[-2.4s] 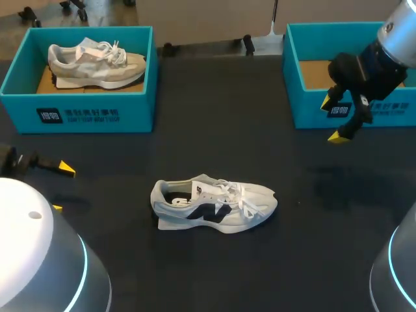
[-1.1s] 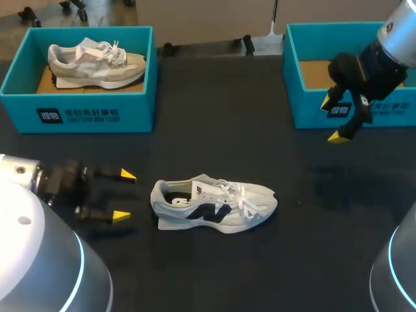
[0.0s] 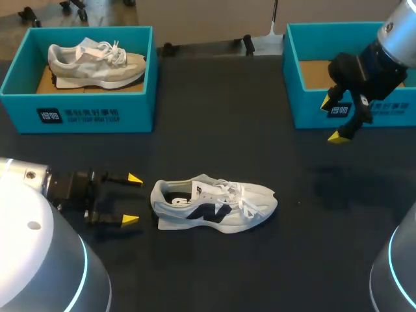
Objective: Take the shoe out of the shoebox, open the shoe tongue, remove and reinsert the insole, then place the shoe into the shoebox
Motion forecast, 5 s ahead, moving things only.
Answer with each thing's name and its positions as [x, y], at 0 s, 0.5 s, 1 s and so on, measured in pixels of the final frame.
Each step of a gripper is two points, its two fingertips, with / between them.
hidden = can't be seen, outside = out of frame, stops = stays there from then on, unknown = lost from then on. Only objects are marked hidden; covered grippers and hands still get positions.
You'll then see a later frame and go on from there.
robot's left gripper: [141, 186]/[138, 217] [151, 189]/[149, 221] [162, 190]/[160, 221] [171, 190]/[170, 221] [174, 193]/[174, 218] stops
robot's right gripper: [332, 141]/[325, 112] [332, 141]/[325, 112] [332, 141]/[325, 112] [332, 141]/[325, 112] [332, 141]/[325, 112] [332, 141]/[325, 112] [332, 141]/[325, 112] [303, 138]/[308, 110] [258, 144]/[282, 123] [210, 143]/[244, 131] [185, 153]/[221, 141]

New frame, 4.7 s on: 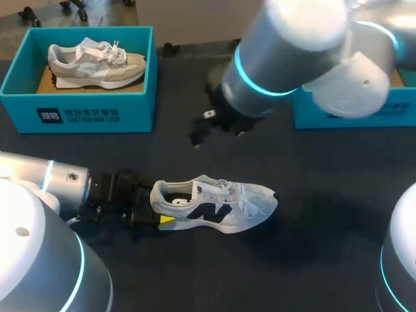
robot's right gripper: [196, 145]/[231, 135] [183, 153]/[219, 141] [186, 153]/[224, 145] [183, 162]/[222, 157] [178, 171]/[218, 166] [182, 191]/[219, 184] [191, 198]/[225, 190] [208, 195]/[237, 185] [230, 184]/[237, 182] [261, 180]/[262, 180] [266, 188]/[275, 187]

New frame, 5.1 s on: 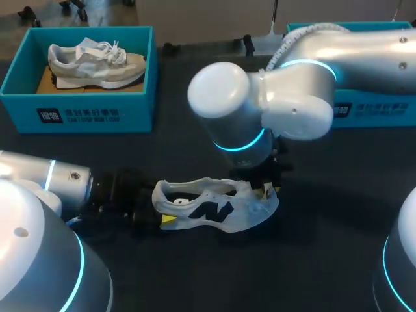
robot's right gripper: [264, 191]/[275, 190] [256, 188]/[286, 184] [240, 163]/[274, 147] [202, 144]/[230, 114] [189, 152]/[199, 123] [193, 148]/[193, 146] [196, 147]/[196, 147] [198, 148]/[198, 148] [198, 172]/[198, 172] [197, 185]/[197, 185] [197, 193]/[197, 193]

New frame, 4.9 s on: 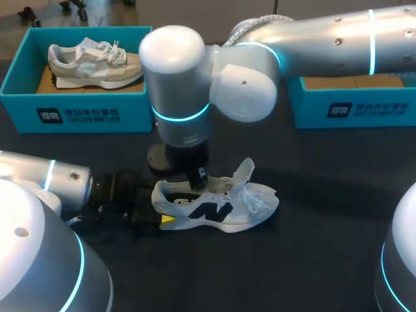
black insole: [214, 207] [214, 207] [214, 206] [214, 205] [214, 206] [215, 207] [216, 204] [214, 198] [205, 192] [190, 186] [187, 185]
robot's right gripper: [197, 189]/[197, 189] [199, 200]/[199, 200] [202, 196]/[202, 194] [202, 201]/[201, 191] [198, 209]/[198, 201] [203, 212]/[203, 211] [207, 200]/[207, 200] [215, 183]/[215, 183] [199, 173]/[199, 173] [182, 171]/[182, 170] [181, 173]/[181, 156]

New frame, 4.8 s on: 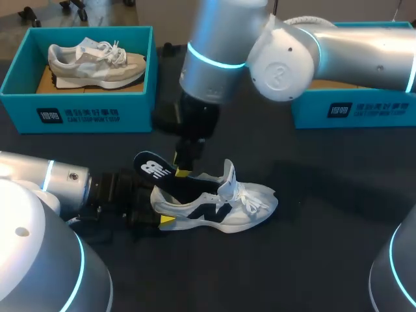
black insole: [187, 185] [187, 185] [187, 185] [187, 185] [187, 185] [185, 183] [179, 167] [172, 138] [172, 123] [178, 120] [188, 94]
robot's right gripper: [180, 176]/[179, 166] [184, 180]/[183, 154] [177, 179]/[182, 156] [175, 186]/[182, 169] [168, 183]/[170, 175] [163, 182]/[163, 181] [154, 156]/[154, 155] [148, 121]/[148, 120] [154, 111]/[154, 110] [156, 112]/[156, 111] [160, 83]/[160, 82]

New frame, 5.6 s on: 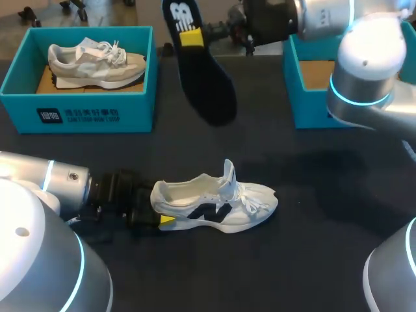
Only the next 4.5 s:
black insole: [200, 63] [211, 53] [221, 49] [230, 47] [239, 47] [242, 58] [235, 77] [239, 84] stops
robot's left gripper: [175, 194]/[174, 218] [175, 194]/[174, 218] [175, 194]/[174, 218] [175, 194]/[174, 218] [175, 194]/[174, 218] [175, 194]/[174, 218] [175, 194]/[174, 218] [175, 194]/[174, 218] [173, 189]/[172, 219] [161, 186]/[160, 217]
robot's right gripper: [182, 38]/[181, 38] [196, 21]/[196, 21] [201, 25]/[201, 25] [215, 2]/[216, 2] outside [217, 21]/[217, 22] [212, 43]/[212, 44] [215, 47]/[215, 48] stops

